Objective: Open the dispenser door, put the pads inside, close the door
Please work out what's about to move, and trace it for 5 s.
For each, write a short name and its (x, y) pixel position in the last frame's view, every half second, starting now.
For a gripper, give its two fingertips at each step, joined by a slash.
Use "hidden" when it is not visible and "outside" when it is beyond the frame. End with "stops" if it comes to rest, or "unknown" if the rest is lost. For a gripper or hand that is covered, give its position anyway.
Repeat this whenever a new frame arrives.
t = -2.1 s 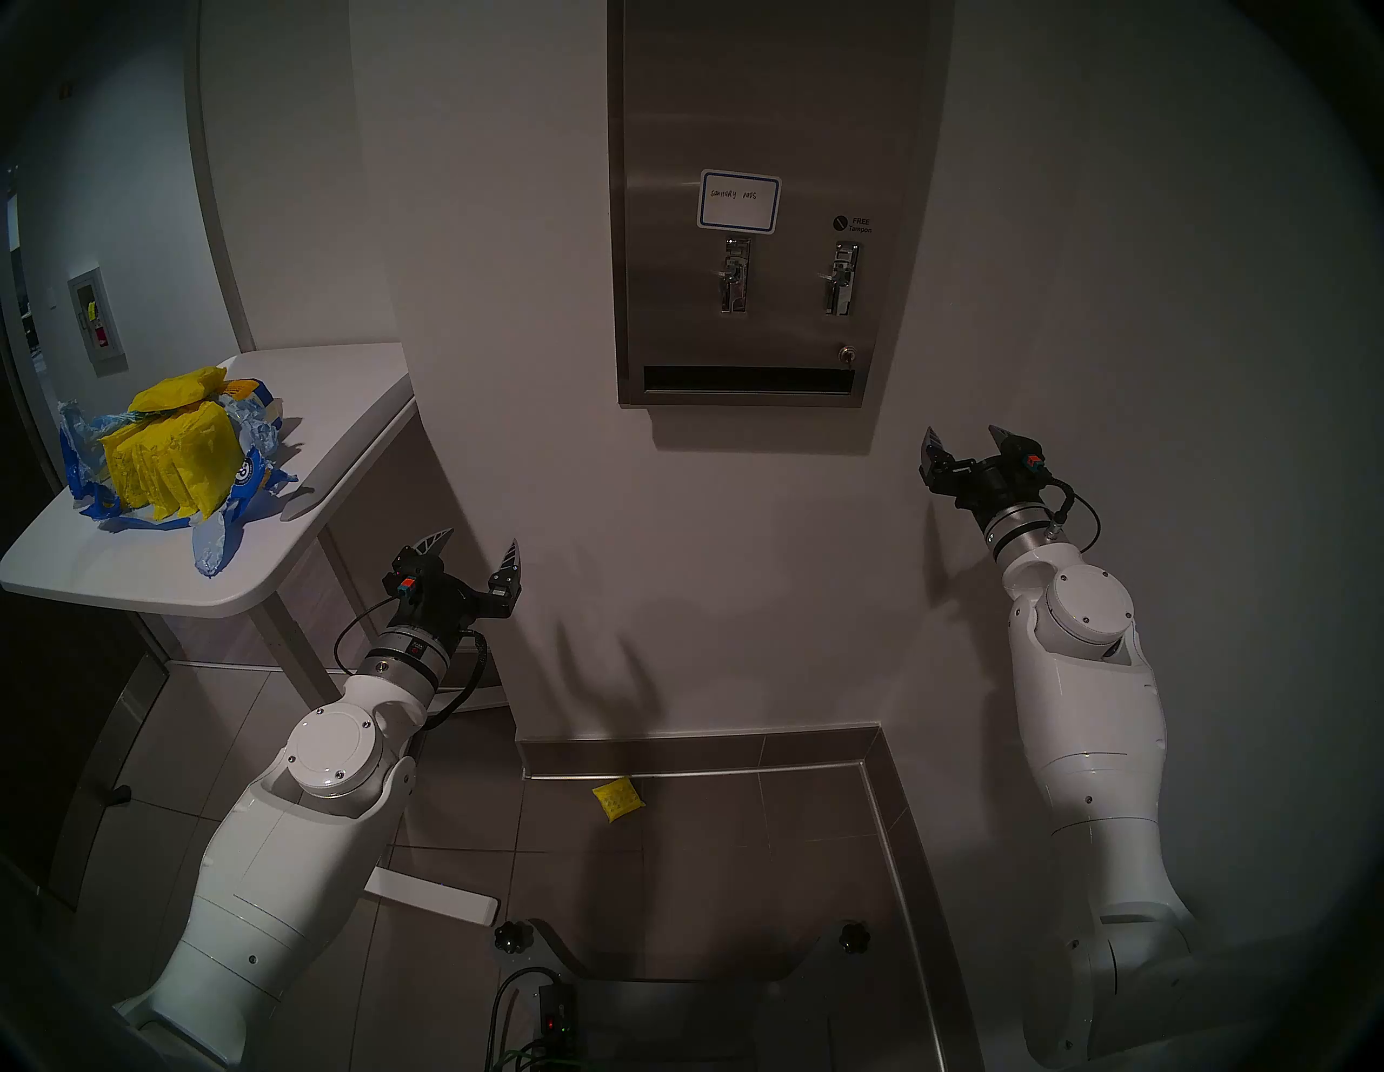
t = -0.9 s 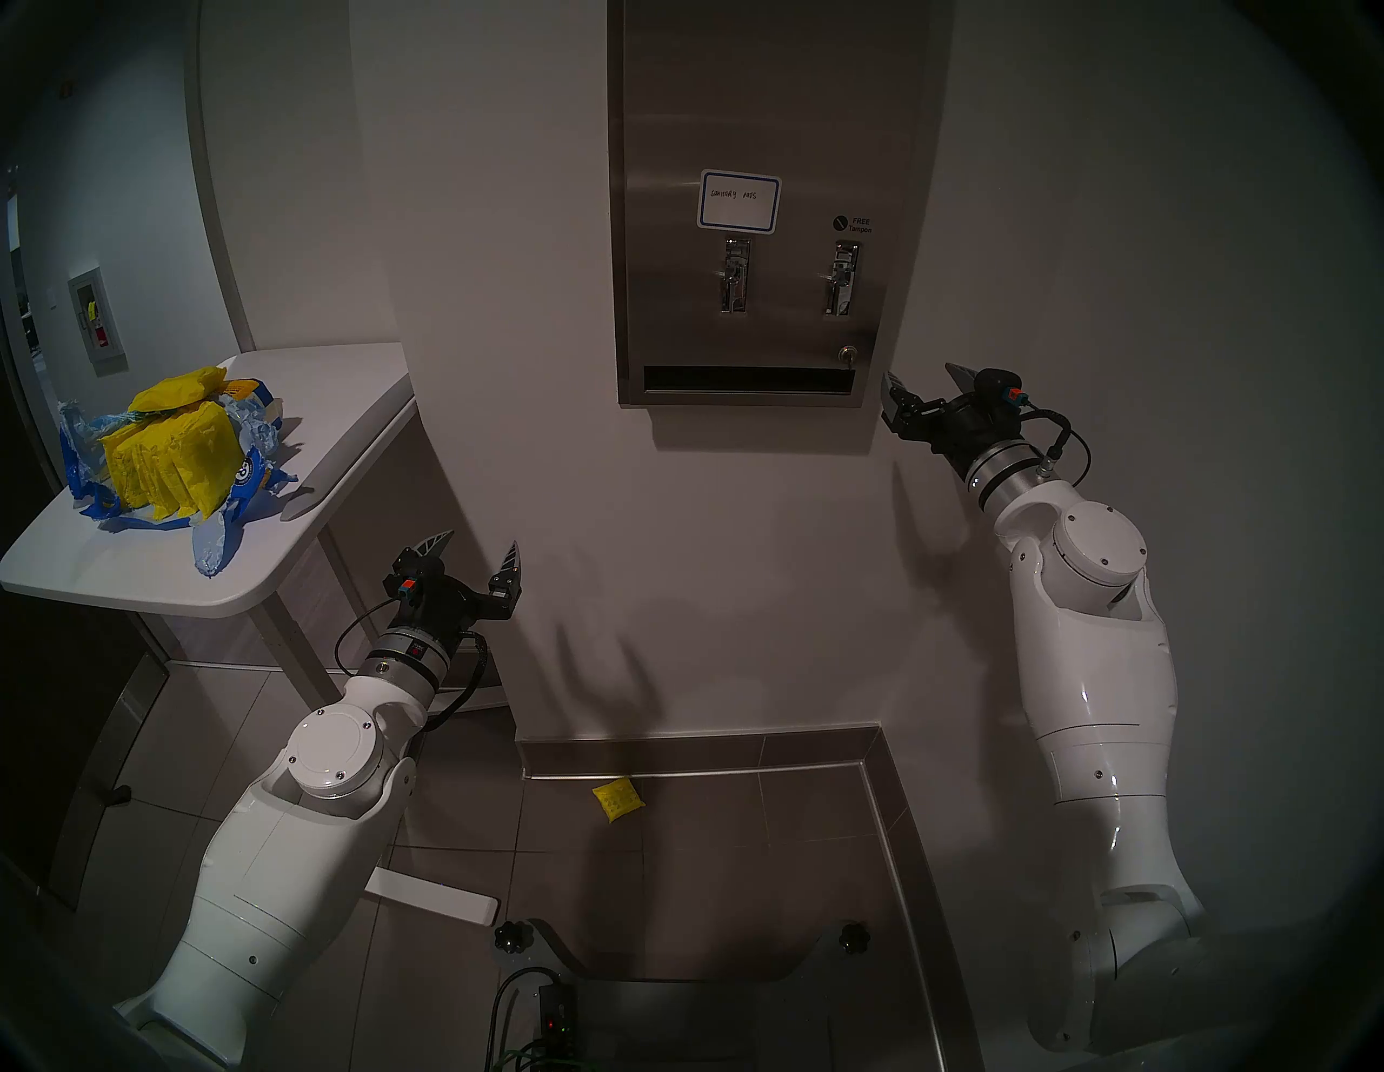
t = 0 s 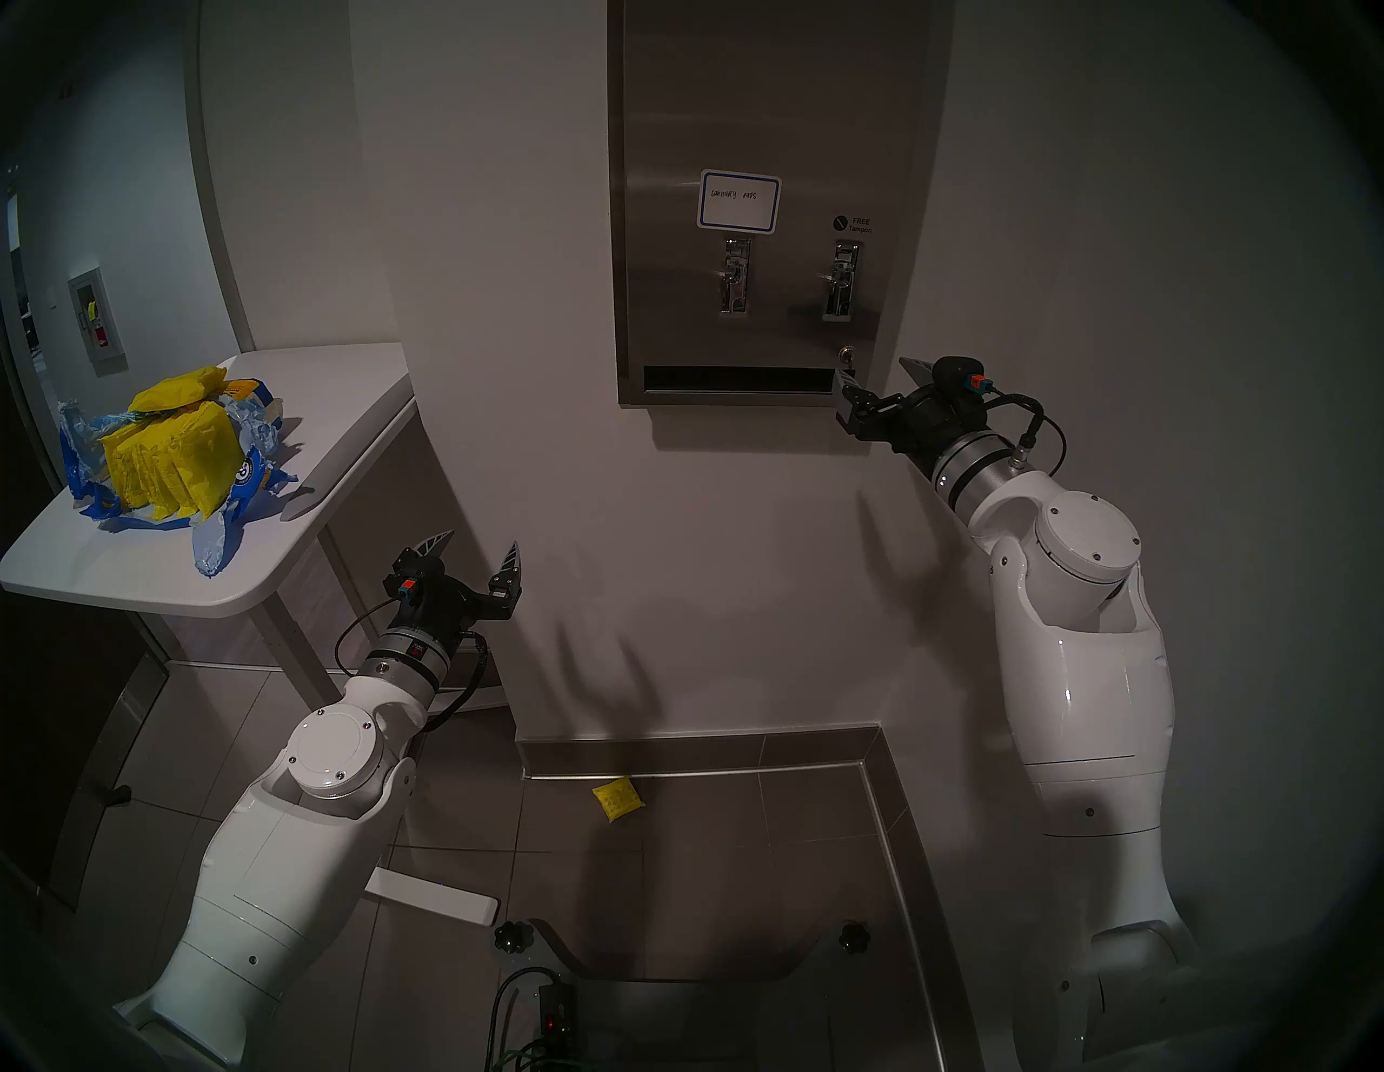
robot's right gripper: (919, 377)/(858, 388) (881, 380)/(820, 391) (883, 378)/(821, 388) (898, 365)/(837, 373) (881, 369)/(841, 374) (864, 371)/(862, 371) (868, 371)/(866, 372) (873, 371)/(871, 371) (897, 384)/(895, 384) (907, 401)/(905, 402) (912, 409)/(910, 409)

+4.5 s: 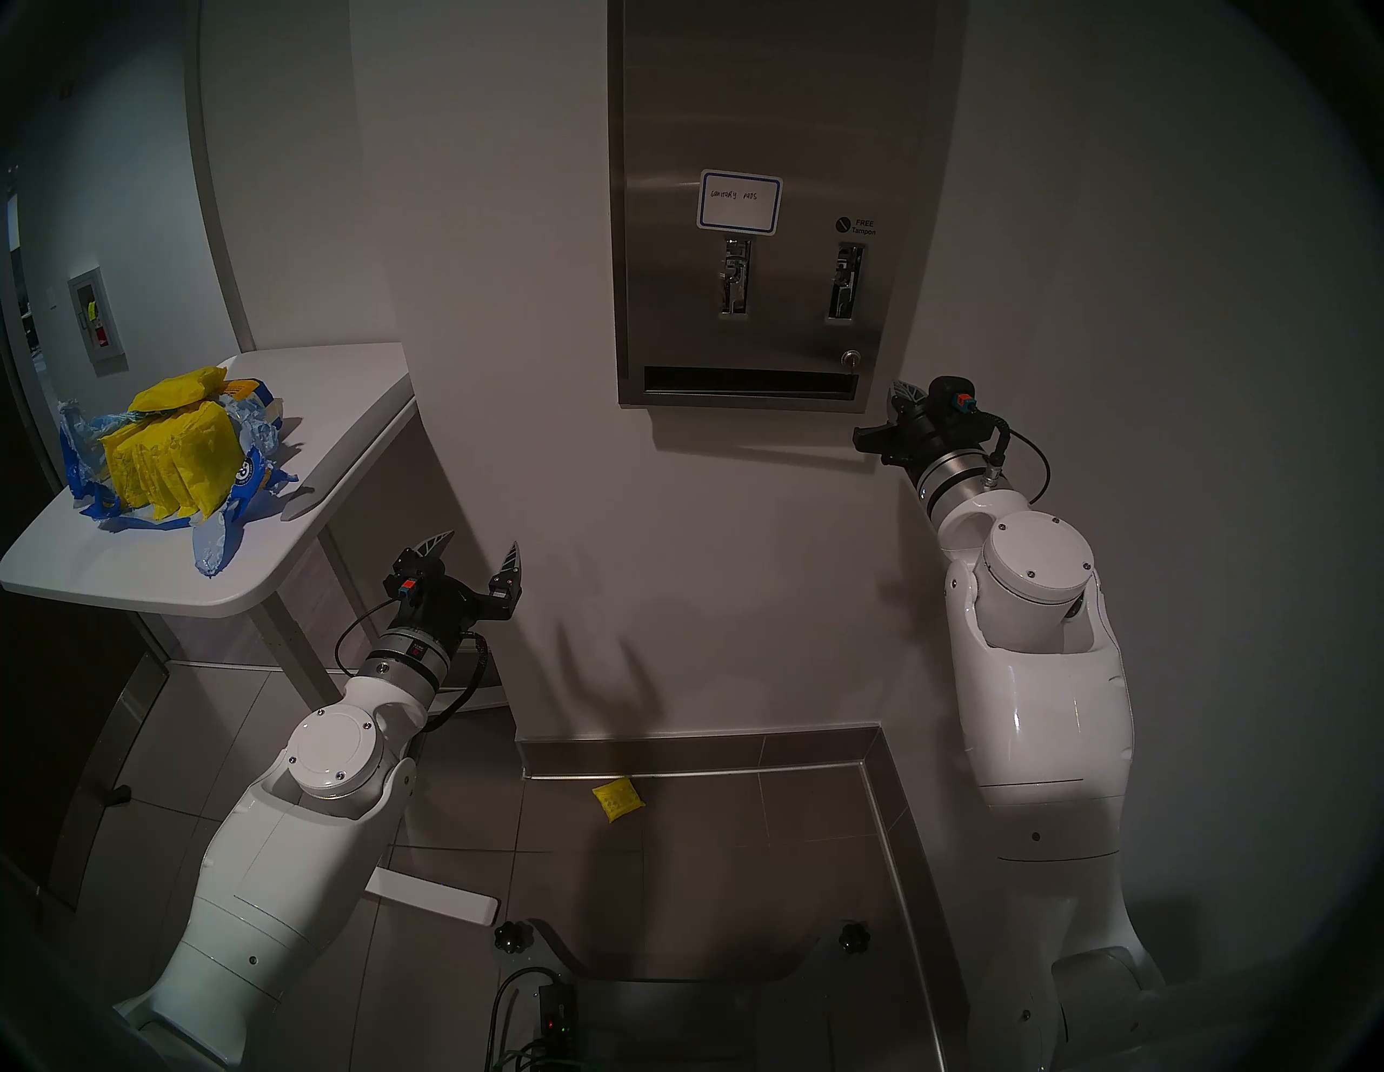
stainless steel dispenser door: (774, 197) (774, 197) (774, 197) (775, 197) (776, 198) (775, 200) (769, 209) (762, 217) (727, 228) (700, 235) (685, 238)
robot's right gripper: (907, 401)/(905, 402) (912, 409)/(910, 409) (906, 388)/(905, 389) (896, 382)/(894, 383) (891, 381)/(890, 381) (896, 385)/(894, 385) (905, 397)/(904, 398) (899, 436)/(898, 438) (929, 444)/(929, 445) (905, 388)/(905, 389) (847, 370)/(847, 371)

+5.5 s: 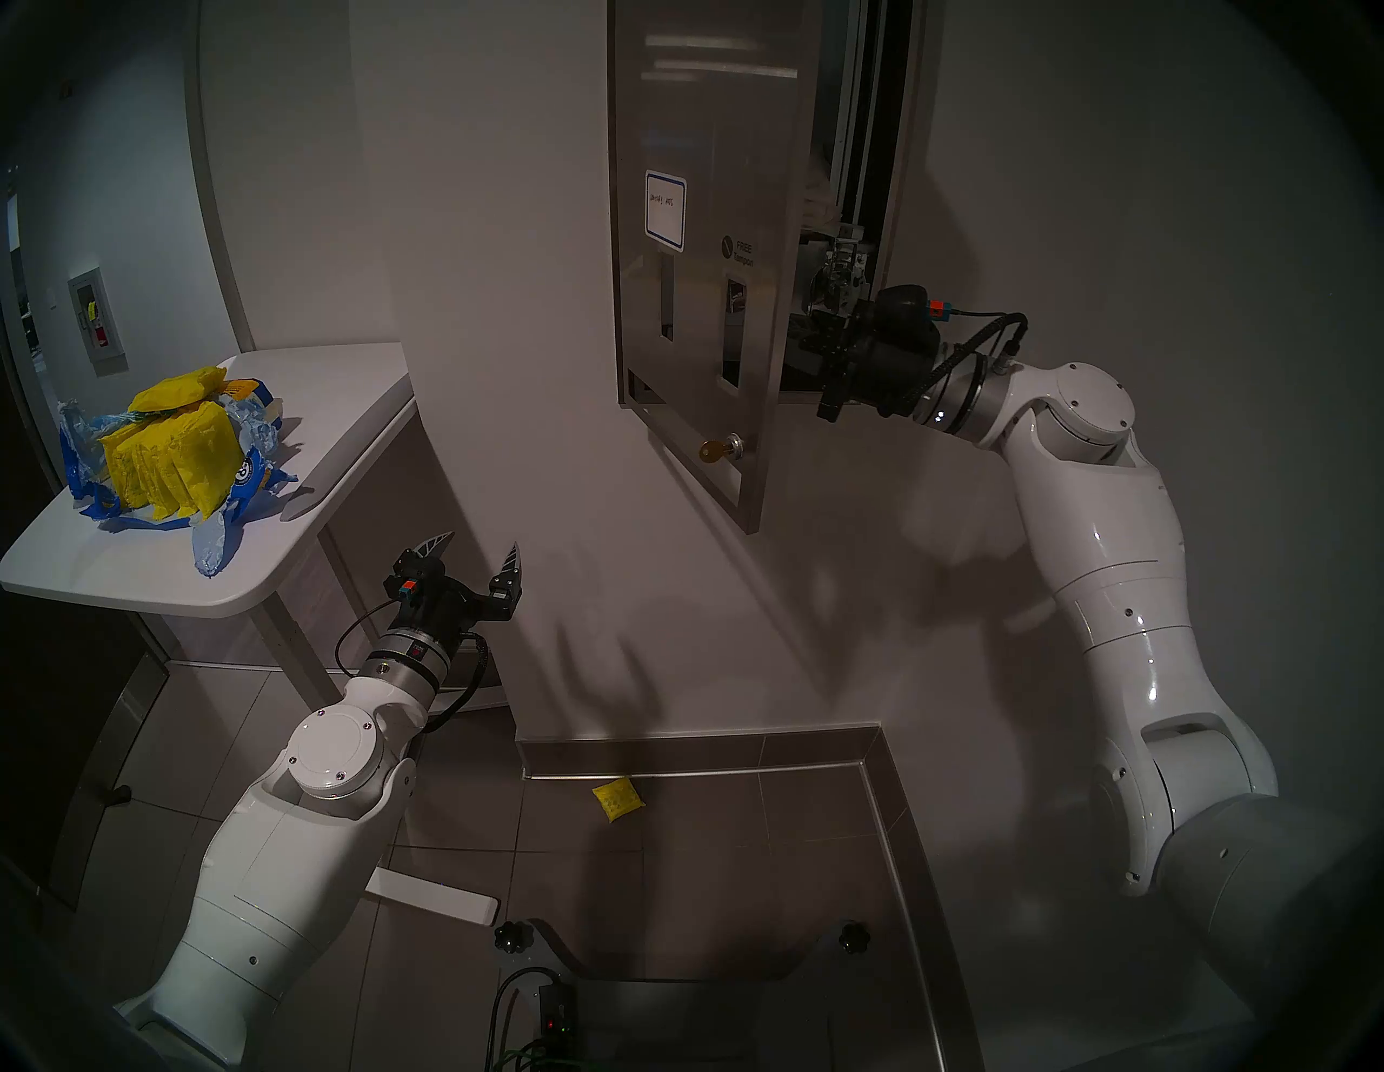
stainless steel dispenser door: (709, 233) (724, 231) (665, 238) (605, 244) (544, 236) (482, 219) (471, 206) (475, 202) stops
robot's right gripper: (789, 336)/(788, 337) (748, 329)/(747, 330) (717, 303)/(717, 304) (661, 236)/(661, 237) (594, 209)/(594, 210) (558, 223)/(557, 225) (561, 214)/(559, 215) (559, 213)/(558, 214) (559, 212)/(558, 214) (561, 214)/(559, 215) (594, 183)/(592, 184)

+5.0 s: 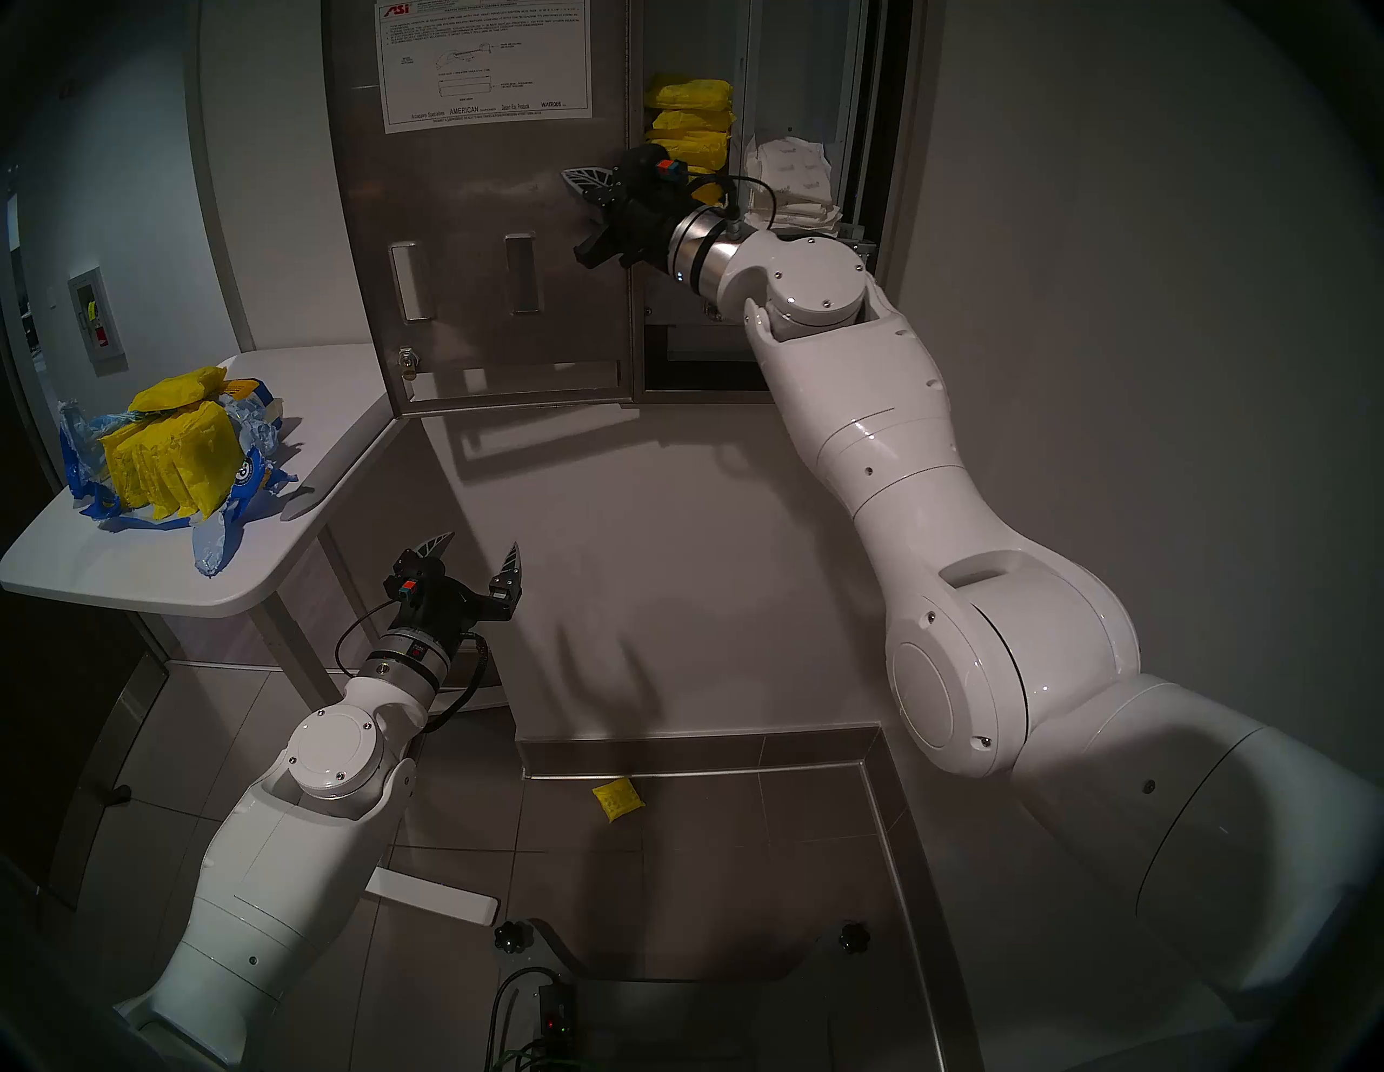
robot's right gripper: (594, 183)/(592, 184) (632, 141)/(630, 142) (706, 66)/(704, 67) (880, 61)/(878, 61) (965, 101)/(963, 101) (1007, 203)/(1005, 203) (1019, 302)/(1017, 302) (1005, 371)/(1004, 371) (967, 430)/(965, 430) (951, 459)/(950, 459) (934, 463)/(933, 463)

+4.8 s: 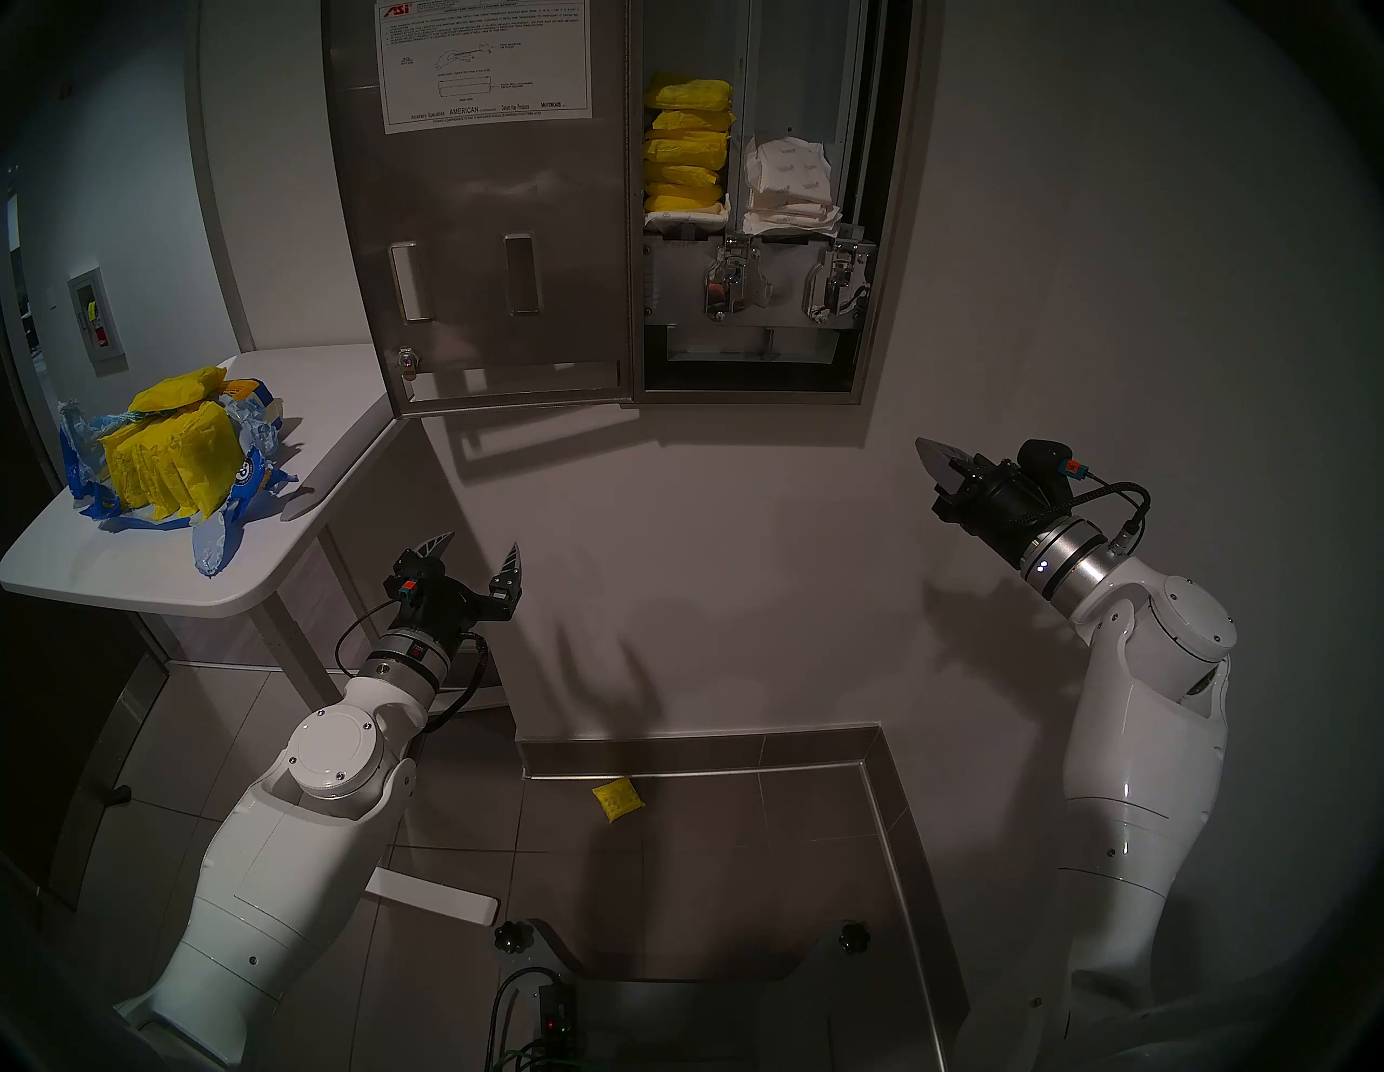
robot's left gripper: (439, 553)/(501, 564) (439, 553)/(501, 564) (439, 553)/(501, 564) (439, 553)/(501, 564) (439, 553)/(501, 564) (459, 537)/(522, 552) (469, 473)/(537, 496) (403, 408)/(482, 433) (322, 373)/(411, 384) (246, 440)/(336, 441) (185, 462)/(275, 460)
robot's right gripper: (946, 462)/(945, 462) (918, 466)/(917, 467) (894, 489)/(893, 489) (873, 506)/(872, 507) (885, 507)/(884, 508) (908, 486)/(871, 521) stops

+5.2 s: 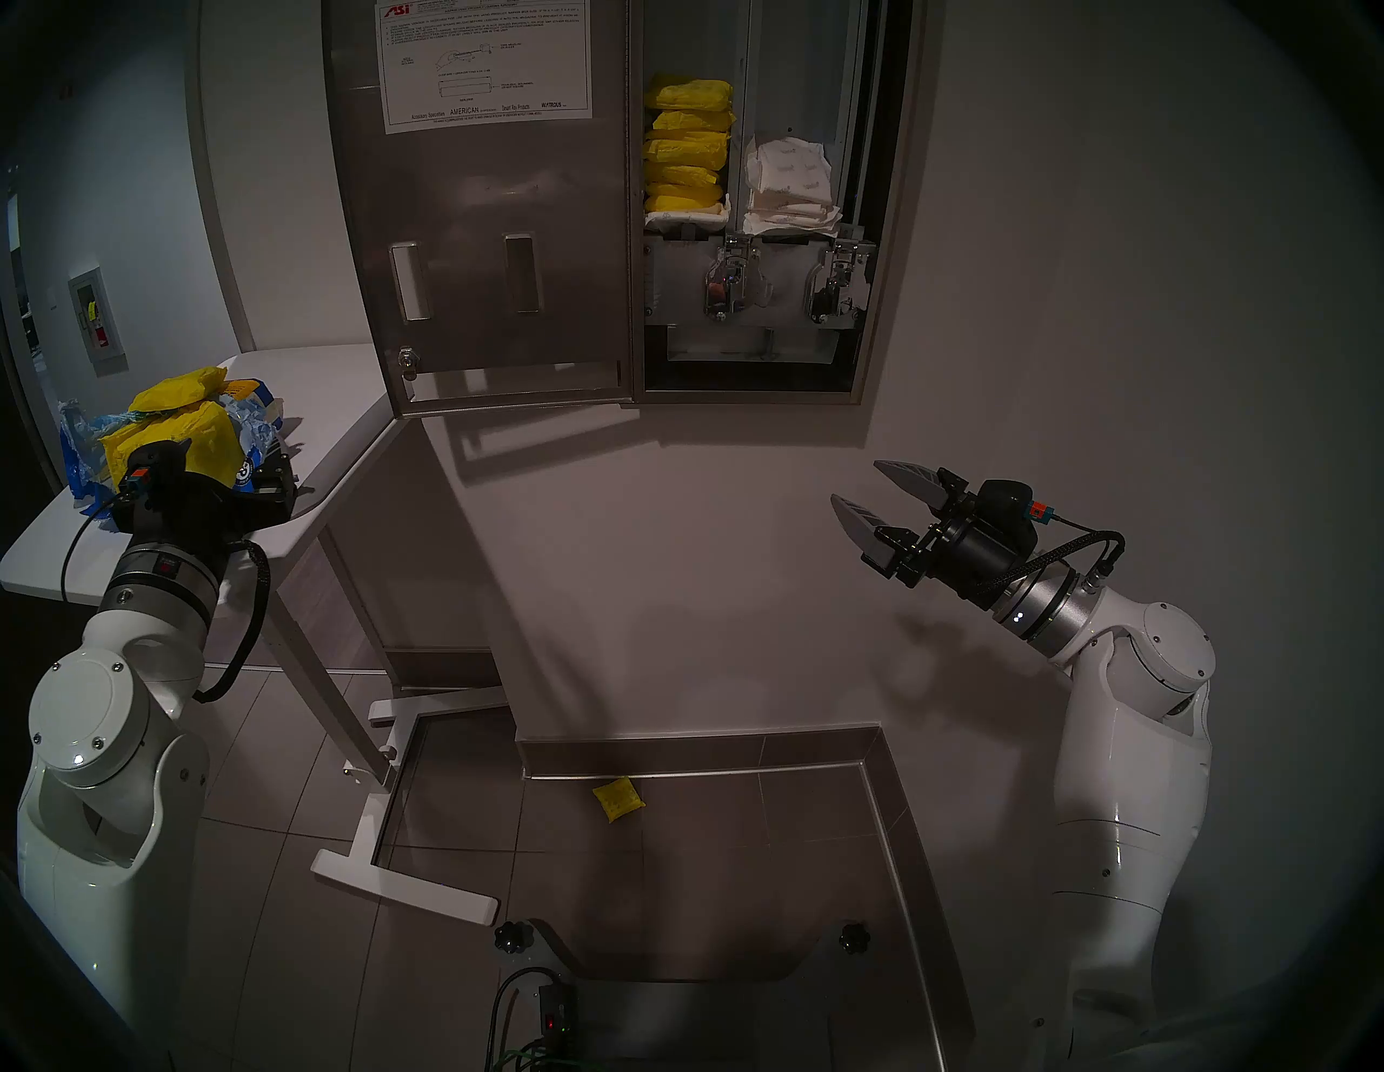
robot's left gripper: (167, 464)/(256, 459) (120, 478)/(202, 467) (114, 512)/(190, 499) (135, 519)/(213, 510) (144, 512)/(222, 504) (145, 507)/(222, 497) (144, 503)/(221, 492) (131, 509)/(206, 496) (129, 508)/(203, 495) (142, 496)/(215, 484) (152, 492)/(226, 482)

